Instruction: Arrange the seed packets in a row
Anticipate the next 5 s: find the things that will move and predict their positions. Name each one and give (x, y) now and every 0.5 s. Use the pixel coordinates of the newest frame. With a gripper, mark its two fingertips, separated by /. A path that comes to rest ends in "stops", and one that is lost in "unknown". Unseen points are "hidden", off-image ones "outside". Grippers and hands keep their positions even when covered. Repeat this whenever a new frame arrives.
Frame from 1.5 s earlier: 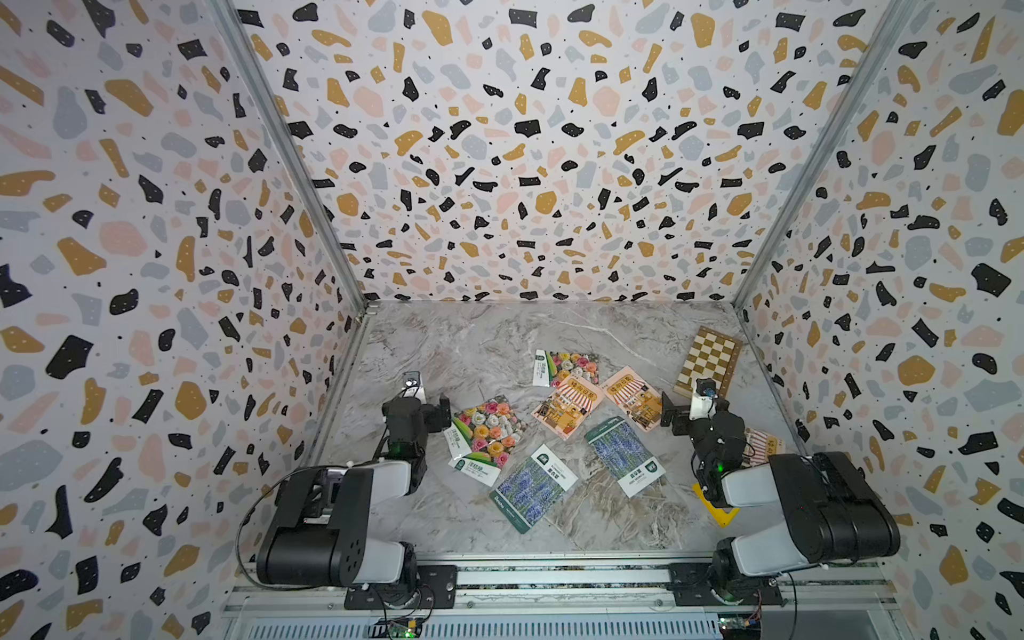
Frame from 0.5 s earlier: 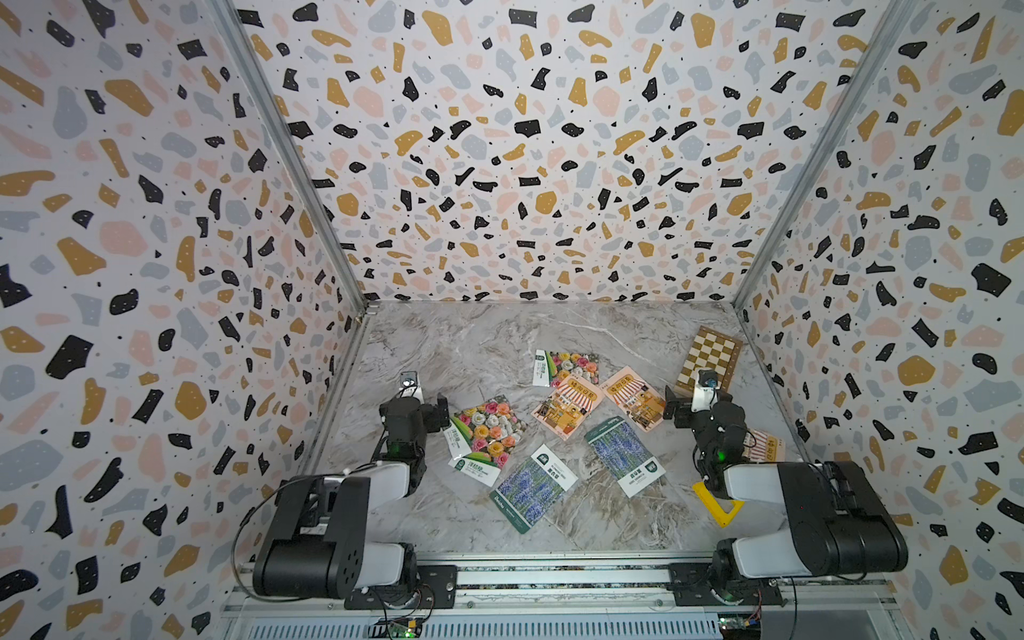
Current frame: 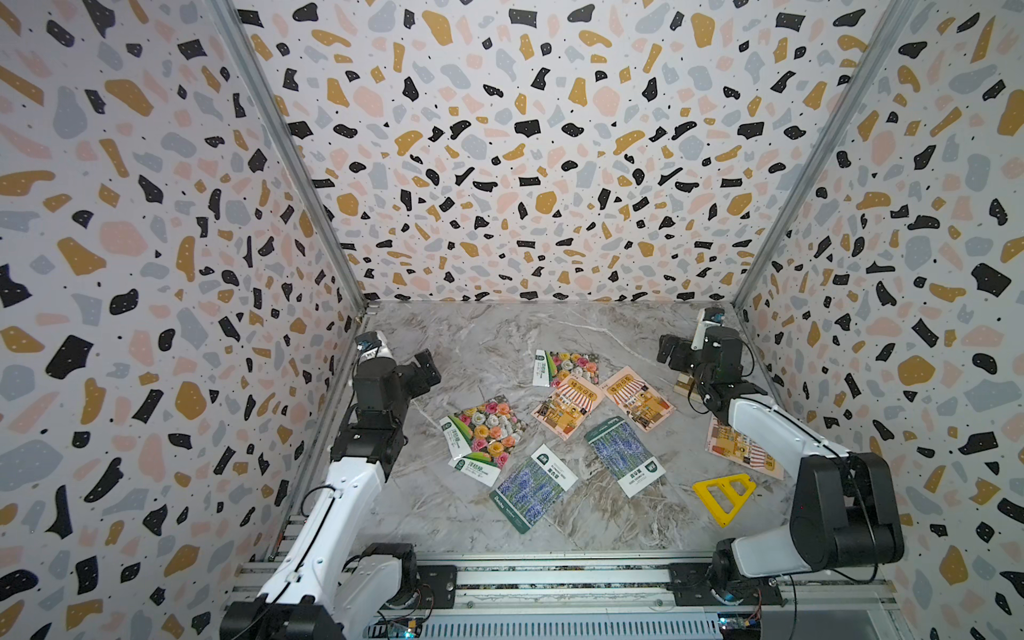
colorful flower seed packet: (478, 427) (478, 427) (479, 427) (483, 429) (487, 436) (485, 435) (485, 434) (485, 432) (485, 429) (486, 420) (522, 388)
robot's left gripper: (388, 369)/(427, 352) (434, 406)/(467, 389) (451, 426)/(478, 408) (455, 442)/(479, 426) (460, 444)/(484, 430) (457, 444)/(474, 435) (457, 445)/(472, 436) (456, 445)/(471, 437) (460, 445)/(473, 437) (455, 444)/(475, 430) (470, 417)/(493, 394)
robot's right gripper: (661, 339)/(697, 347) (579, 382)/(608, 380) (519, 427)/(543, 421) (518, 425)/(540, 423) (523, 420)/(539, 423) (513, 421)/(526, 424) (506, 419)/(520, 423) (513, 419)/(525, 424) (496, 423)/(504, 426) (495, 412)/(495, 412) (538, 379)/(538, 379)

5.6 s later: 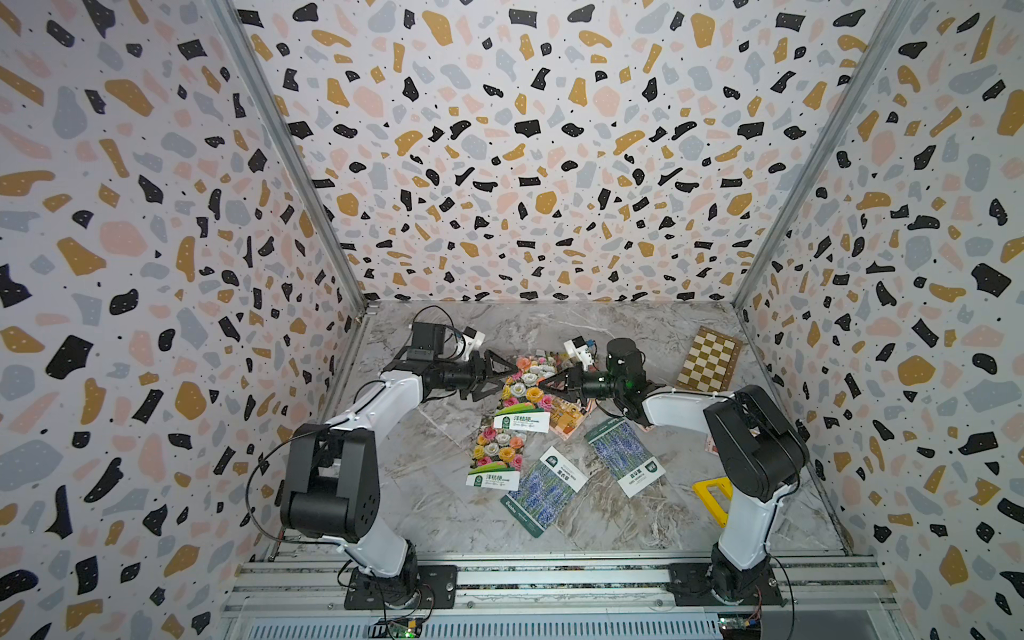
colorful flower seed packet: (526, 394) (531, 389) (533, 391) (531, 400) (487, 404) (442, 404) (414, 404) (414, 406) (411, 407) (394, 409) (376, 414)
robot's left gripper: (505, 385)/(517, 370) (510, 392)/(523, 374) (520, 381)/(525, 374) (517, 388)/(517, 387) (460, 378)/(461, 377) (419, 386)/(421, 386) (385, 391)/(403, 393) (394, 398)/(424, 388) (402, 414)/(428, 405) (377, 413)/(405, 409) (360, 421)/(389, 415)
robot's right gripper: (540, 384)/(540, 384) (544, 381)/(544, 381) (546, 383)/(546, 383) (550, 381)/(557, 391) (581, 368)/(596, 378) (597, 373)/(615, 383) stops

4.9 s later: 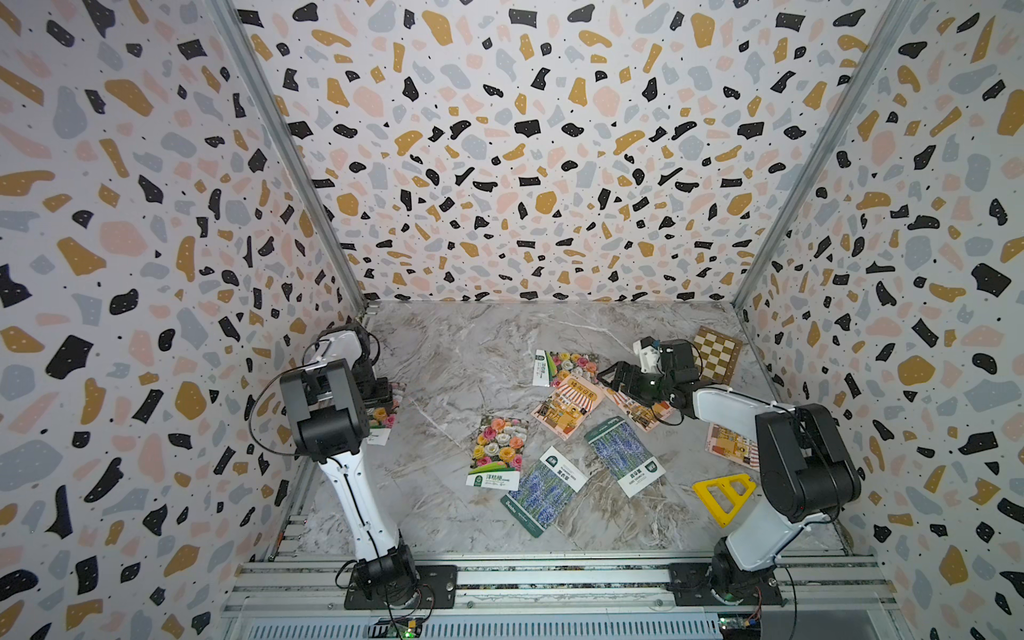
robot's left gripper: (360, 421)/(389, 415) (356, 395)/(393, 381) (430, 410)/(460, 388) (480, 432)/(495, 419) (484, 428)/(493, 420) (483, 434)/(490, 428) stops
robot's right gripper: (598, 377)/(620, 389) (597, 375)/(619, 386) (534, 427)/(556, 426) (525, 434)/(542, 434) (519, 435)/(532, 436) (517, 434)/(529, 437) (508, 432)/(518, 436) (503, 425)/(515, 433) (507, 427)/(522, 434) (516, 442)/(528, 448) (501, 429)/(510, 434)

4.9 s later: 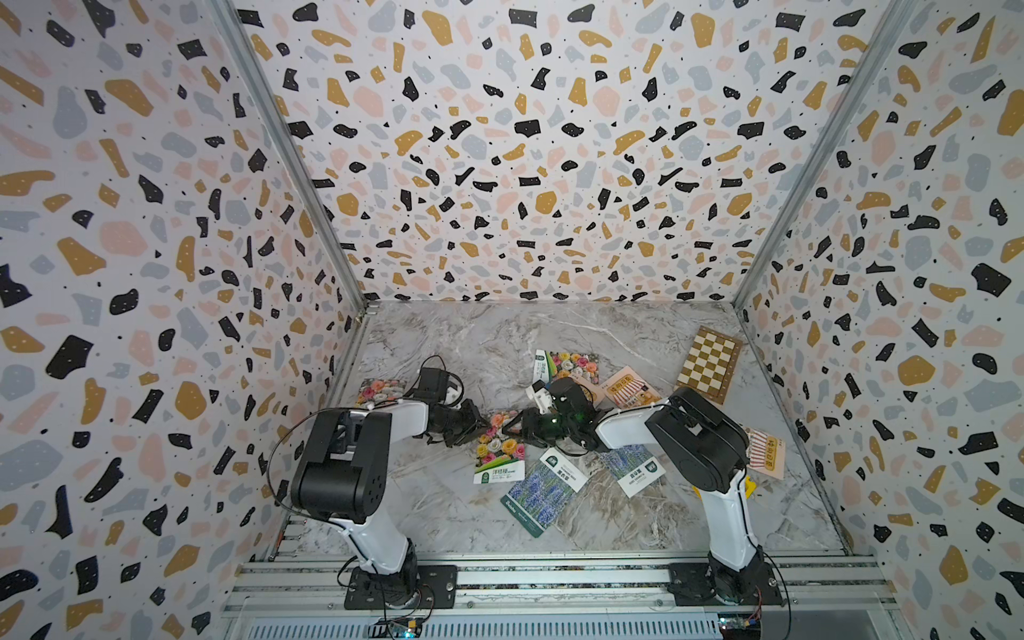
colorful flower seed packet: (498, 446) (502, 445) (541, 394) (539, 388) (542, 380) (539, 381) (485, 397) (451, 409) (421, 416) (413, 415) (413, 414)
robot's left gripper: (484, 432)/(489, 428) (476, 440)/(490, 427) (488, 409)/(508, 387) (515, 379)/(525, 364) (524, 365)/(527, 359) (525, 366)/(526, 365) (478, 381)/(479, 381) (445, 394)/(446, 394) (411, 404)/(412, 404) (401, 402)/(404, 402) (396, 405)/(402, 406)
robot's right gripper: (502, 431)/(512, 436) (517, 426)/(517, 426) (555, 377)/(555, 377) (556, 369)/(556, 369) (562, 360)/(562, 360) (560, 365)/(561, 367) (581, 359)/(594, 368) (592, 361)/(606, 372) stops

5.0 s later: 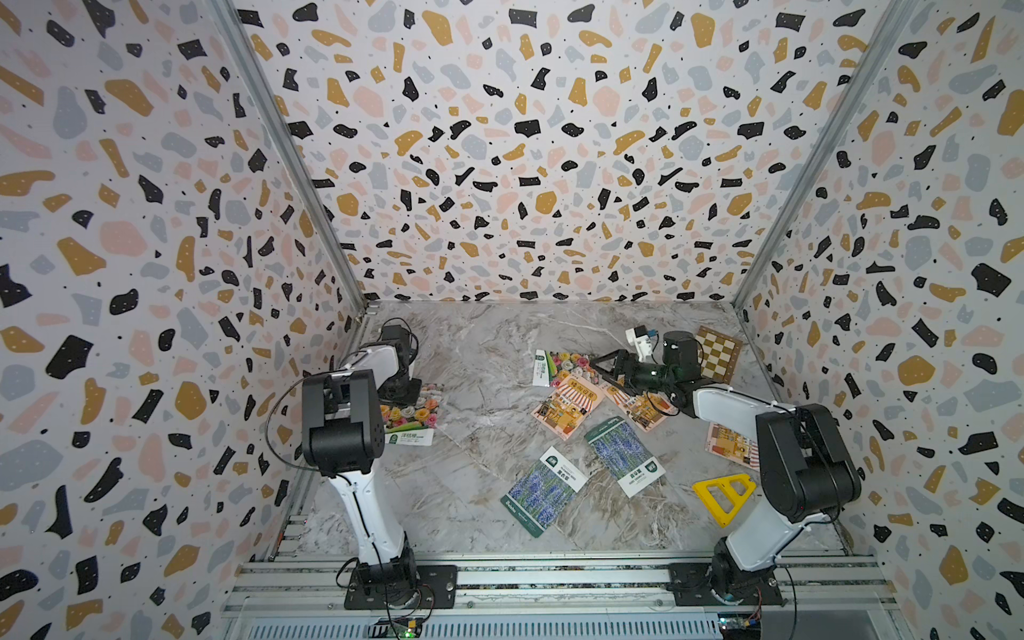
colorful flower seed packet: (566, 368) (566, 368) (566, 368) (566, 368) (560, 372) (536, 385) (531, 387) (531, 387) (533, 383) (529, 373) (520, 326)
robot's left gripper: (395, 404)/(402, 406) (388, 403)/(405, 405) (390, 374)/(427, 365) (450, 379)/(480, 362) (458, 387)/(486, 369) (477, 397)/(498, 379) (493, 398)/(507, 386) (500, 399)/(511, 388) (515, 390)/(519, 386) (510, 370)/(511, 370) (499, 327)/(500, 326)
robot's right gripper: (591, 363)/(603, 375) (592, 365)/(605, 378) (594, 360)/(615, 368) (573, 352)/(598, 357) (564, 356)/(587, 358) (539, 369)/(559, 365) (546, 374)/(561, 373) (547, 377)/(561, 376) (549, 375)/(563, 374) (568, 372)/(588, 376) (554, 349)/(569, 357)

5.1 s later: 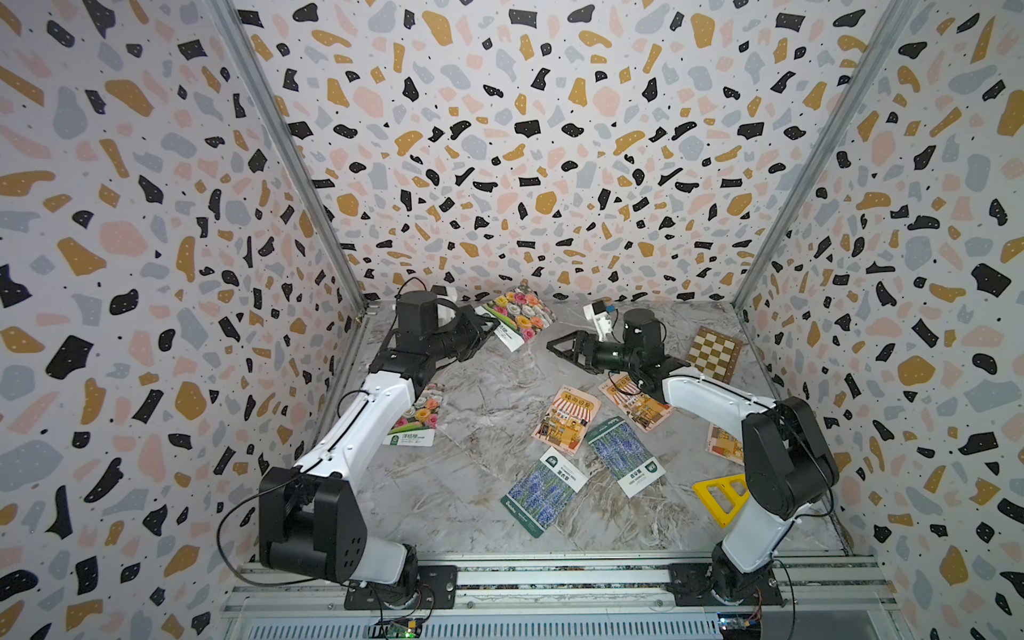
colorful flower seed packet: (518, 317) (518, 310) (517, 309) (509, 347) (495, 377) (474, 396) (453, 414) (454, 411) stops
robot's left gripper: (499, 322)/(499, 322) (497, 311)/(498, 311) (497, 318)/(498, 317) (475, 353)/(492, 329) (405, 382)/(444, 364) (396, 390)/(439, 376) stops
robot's right gripper: (548, 345)/(561, 354) (533, 317)/(538, 330) (532, 312)/(532, 315) (533, 330)/(533, 330) (494, 411)/(494, 411) (466, 415)/(466, 415) (465, 412)/(465, 412) (468, 406)/(469, 407) (462, 400)/(469, 405) (466, 402)/(482, 410) (467, 405)/(481, 410)

